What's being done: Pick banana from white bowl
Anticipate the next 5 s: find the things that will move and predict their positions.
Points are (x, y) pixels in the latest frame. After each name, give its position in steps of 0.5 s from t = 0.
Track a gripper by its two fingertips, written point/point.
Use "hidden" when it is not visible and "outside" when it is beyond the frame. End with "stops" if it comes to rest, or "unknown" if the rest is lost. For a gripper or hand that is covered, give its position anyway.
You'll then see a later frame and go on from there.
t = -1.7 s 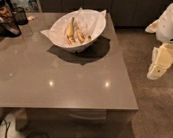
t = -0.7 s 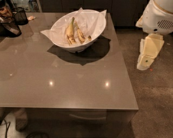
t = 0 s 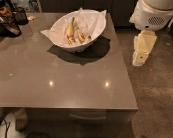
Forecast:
robot gripper: (137, 65)/(130, 21) (119, 47)/(114, 8) (106, 36)/(104, 2) (97, 31)/(98, 0) (90, 29)/(94, 2) (89, 29)/(94, 5) (86, 30)/(93, 9) (82, 30)/(90, 12) (77, 28)/(86, 14) (72, 29)/(81, 17) (72, 33)/(82, 23)

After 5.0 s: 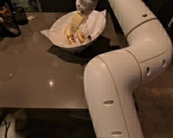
brown-spotted banana: (82, 37) (82, 37) (82, 37) (82, 37) (82, 37) (83, 38) (83, 37) (82, 36) (83, 31) (82, 29) (83, 27)
robot gripper: (72, 33)/(82, 23) (75, 37)/(85, 29) (77, 40)/(87, 33) (79, 42)/(88, 35) (79, 43)/(87, 37) (82, 43)/(86, 38) (82, 42)/(85, 39) (83, 40)/(85, 38) (84, 33)/(86, 31) (83, 31)/(86, 29) (84, 28)/(87, 27)

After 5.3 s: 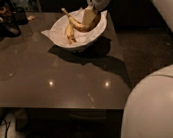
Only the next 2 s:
brown-spotted banana: (84, 26) (89, 33) (92, 37) (92, 39) (92, 42)
robot gripper: (85, 27)/(88, 25) (91, 34)/(94, 32) (94, 38)/(96, 36) (94, 40)/(96, 38) (94, 43)/(97, 40)

